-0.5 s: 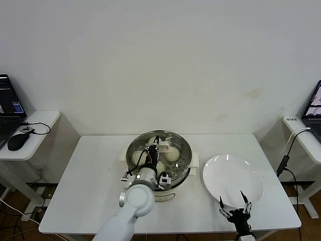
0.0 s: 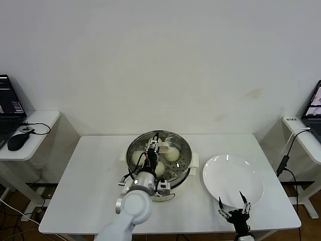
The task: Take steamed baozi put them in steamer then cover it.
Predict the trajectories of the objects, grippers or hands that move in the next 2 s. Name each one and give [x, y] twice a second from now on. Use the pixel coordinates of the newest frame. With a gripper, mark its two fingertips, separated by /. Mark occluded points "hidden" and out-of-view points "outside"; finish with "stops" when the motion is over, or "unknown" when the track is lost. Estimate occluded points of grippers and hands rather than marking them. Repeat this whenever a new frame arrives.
robot's left gripper: [160, 133]/[160, 141] [152, 137]/[156, 153] [116, 159]/[135, 172] [95, 179]/[118, 184] [88, 186]/[111, 189]
robot's right gripper: [243, 192]/[223, 196] [242, 194]/[222, 198] [242, 193]/[221, 197] [239, 194]/[219, 199] [233, 194]/[213, 200]

